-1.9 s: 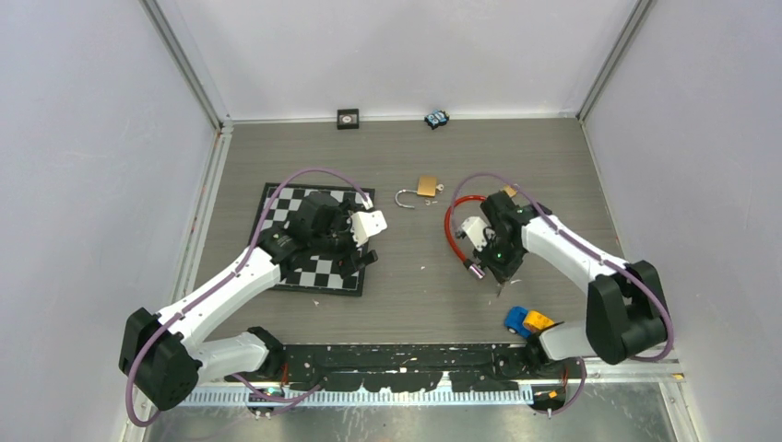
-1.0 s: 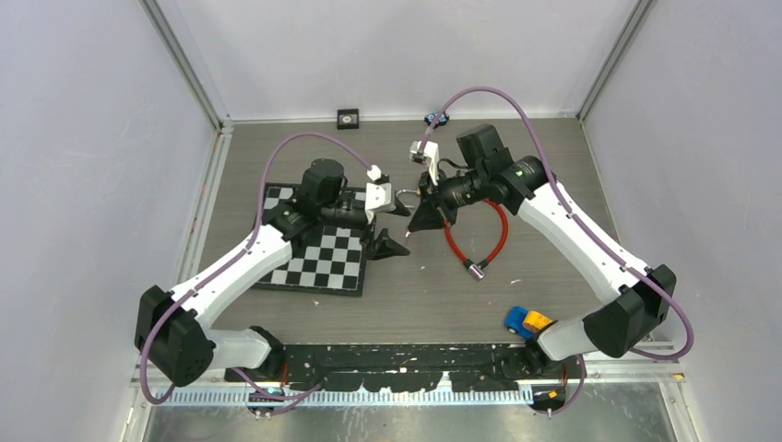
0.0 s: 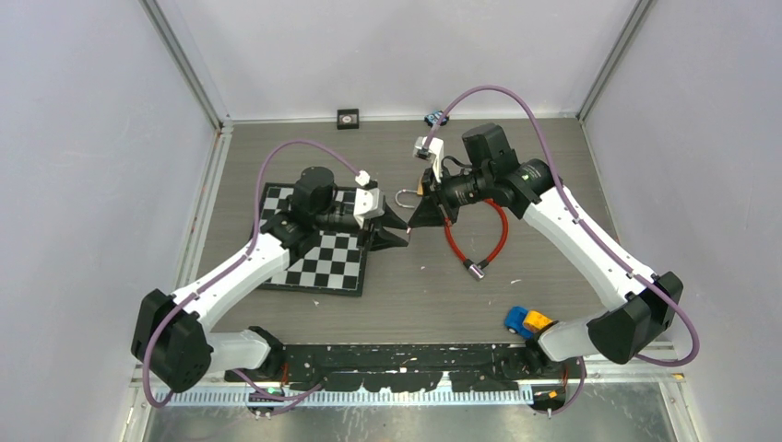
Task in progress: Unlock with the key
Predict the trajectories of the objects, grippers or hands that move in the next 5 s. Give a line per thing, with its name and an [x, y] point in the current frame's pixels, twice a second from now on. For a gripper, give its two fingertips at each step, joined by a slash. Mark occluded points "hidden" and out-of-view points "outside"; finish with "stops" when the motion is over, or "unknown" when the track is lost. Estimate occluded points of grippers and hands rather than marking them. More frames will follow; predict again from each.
small silver keys on a ring: [408, 231] [409, 231] [411, 231] [411, 233] [411, 236] [410, 243] stops
robot's left gripper: [409, 228]/[408, 242] [412, 232]/[411, 238] [411, 234]/[411, 235] [409, 231]/[409, 232] [406, 232]/[406, 232] [405, 242]/[405, 242] stops
robot's right gripper: [410, 223]/[410, 223] [411, 225]/[411, 225] [414, 225]/[414, 225] [416, 224]/[416, 224] [419, 235]/[424, 223] [408, 240]/[412, 223] [403, 246]/[404, 238] [403, 246]/[404, 237] [402, 243]/[404, 233] [401, 245]/[402, 239] [402, 243]/[402, 242]

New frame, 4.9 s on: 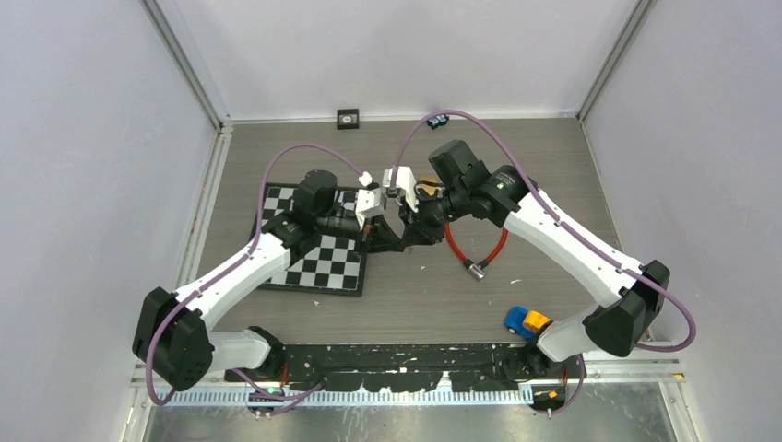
small silver keys on a ring: [409, 248] [408, 248] [407, 235] [407, 232] [408, 231] [405, 233] [399, 240] stops
robot's left gripper: [405, 248]/[405, 248] [405, 247]/[405, 248] [400, 225]/[400, 248] [404, 223]/[405, 234] [406, 230]/[406, 231] [401, 232]/[401, 233] [395, 244]/[395, 245] stops
robot's right gripper: [402, 244]/[402, 241] [402, 241]/[402, 241] [406, 229]/[406, 229] [404, 221]/[404, 221] [404, 220]/[404, 220] [408, 231]/[413, 216] [400, 243]/[404, 228] [397, 244]/[400, 234] [396, 242]/[398, 235] stops

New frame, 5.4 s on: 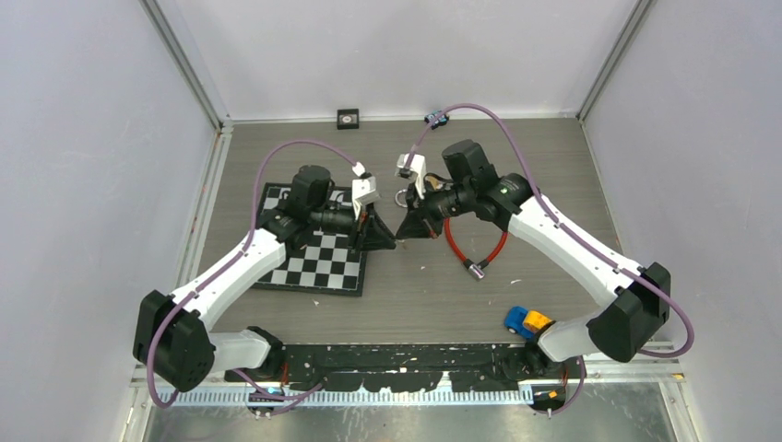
small silver keys on a ring: [400, 243] [470, 216] [518, 209] [527, 212] [523, 215] [487, 233] [463, 234] [450, 226] [454, 214] stops
red cable lock: [477, 237] [477, 237] [477, 237] [470, 239] [452, 245] [421, 262] [407, 250] [414, 229] [394, 226] [386, 244] [378, 262]
robot's left gripper: [396, 239]/[396, 245] [410, 209]/[412, 243] [465, 238]/[452, 262] [466, 255]/[457, 266] [451, 270]/[451, 271] [413, 271]/[412, 273] [398, 260]/[397, 261] [408, 232]/[407, 234] [401, 225]/[401, 226] [392, 251]/[392, 253] [385, 262]/[385, 264]
robot's right gripper: [399, 233]/[399, 233] [477, 207]/[477, 207] [530, 201]/[530, 201] [534, 204]/[534, 204] [530, 206]/[530, 206] [492, 222]/[492, 222] [463, 223]/[463, 223] [450, 218]/[450, 218] [455, 204]/[455, 204] [456, 203]/[456, 203] [450, 207]/[450, 207]

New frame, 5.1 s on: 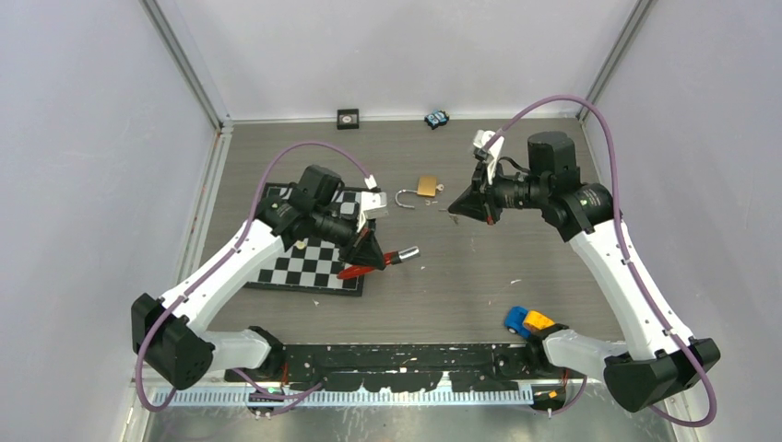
small silver keys on a ring: [451, 216] [451, 225] [446, 232] [440, 259] [427, 265] [425, 263] [428, 261] [424, 258] [417, 261] [414, 269] [417, 249]
red cable lock: [378, 264] [381, 272] [384, 278] [385, 282] [378, 277] [372, 273] [371, 272] [371, 272] [371, 275] [369, 281] [363, 271]
robot's left gripper: [385, 263]/[386, 264] [386, 272]/[386, 273] [386, 279]/[385, 280] [379, 283]/[378, 284] [369, 278]/[368, 280] [363, 275]/[362, 277] [361, 275]/[360, 276] [362, 274]/[361, 275] [363, 276]/[363, 278] [360, 283]/[359, 284] [355, 278]/[355, 280]
robot's right gripper: [450, 207]/[450, 207] [450, 215]/[450, 215] [445, 223]/[445, 223] [441, 251]/[441, 251] [426, 257]/[426, 257] [425, 255]/[425, 255] [428, 255]/[428, 255] [422, 245]/[422, 245] [407, 257]/[407, 257] [408, 261]/[408, 261] [413, 244]/[413, 244]

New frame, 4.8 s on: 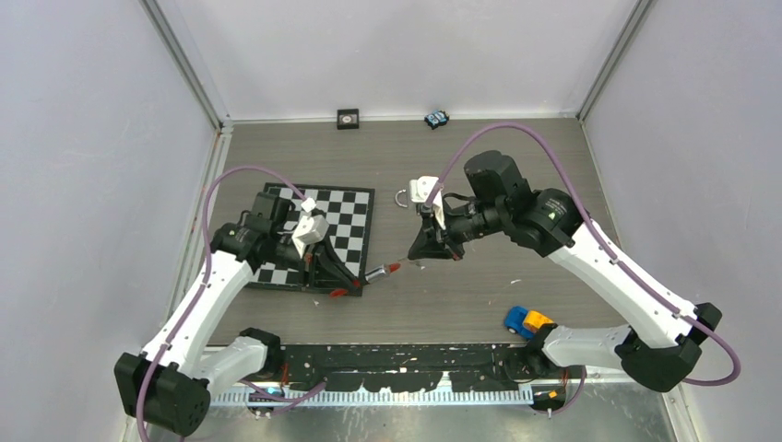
small silver keys on a ring: [414, 263] [420, 235] [425, 224] [424, 227] [415, 232] [410, 231] [406, 230] [421, 223] [429, 228] [437, 231] [445, 231]
red cable lock: [365, 280] [360, 263] [354, 246] [366, 262] [368, 264] [358, 248] [347, 232] [346, 245] [351, 260] [358, 264] [363, 263]
robot's left gripper: [357, 283]/[357, 285] [353, 275]/[353, 277] [349, 260]/[349, 262] [353, 277]/[353, 279] [353, 280]/[352, 282] [350, 269]/[350, 271] [345, 243]/[345, 245] [345, 260]/[345, 261] [357, 285]/[357, 286] [370, 296]/[369, 299] [376, 287]/[370, 308]
robot's right gripper: [408, 254]/[408, 254] [419, 227]/[419, 227] [425, 213]/[425, 213] [424, 218]/[424, 218] [414, 222]/[414, 222] [406, 237]/[406, 237] [405, 224]/[405, 224] [423, 214]/[423, 214] [431, 221]/[431, 221] [435, 226]/[435, 226] [444, 225]/[444, 225]

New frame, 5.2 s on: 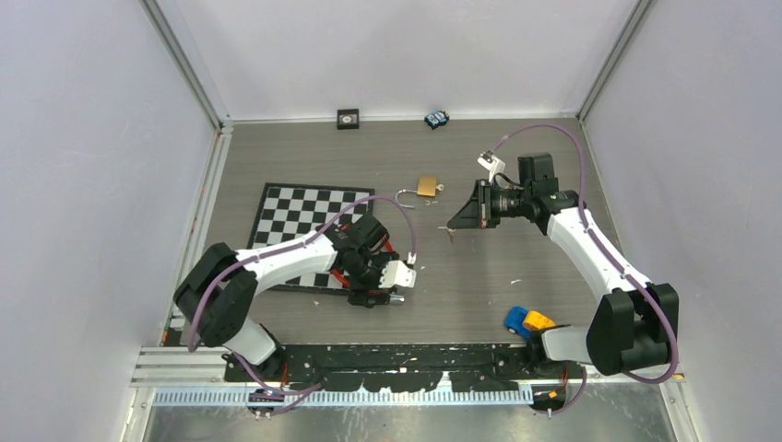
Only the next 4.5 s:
small silver keys on a ring: [447, 231] [451, 230] [452, 229] [451, 225] [440, 218] [422, 220] [415, 228] stops
red cable lock: [364, 263] [368, 263] [369, 262] [370, 250] [371, 223] [369, 210] stops
robot's left gripper: [379, 280]/[373, 307] [385, 286]/[382, 309] [386, 290]/[385, 304] [386, 289]/[386, 295] [385, 232]/[386, 239] stops
robot's right gripper: [449, 225]/[449, 225] [454, 223]/[454, 223] [455, 222]/[455, 222] [454, 218]/[454, 218] [445, 214]/[445, 214] [424, 209]/[424, 209] [416, 222]/[416, 222] [412, 223]/[412, 223] stops

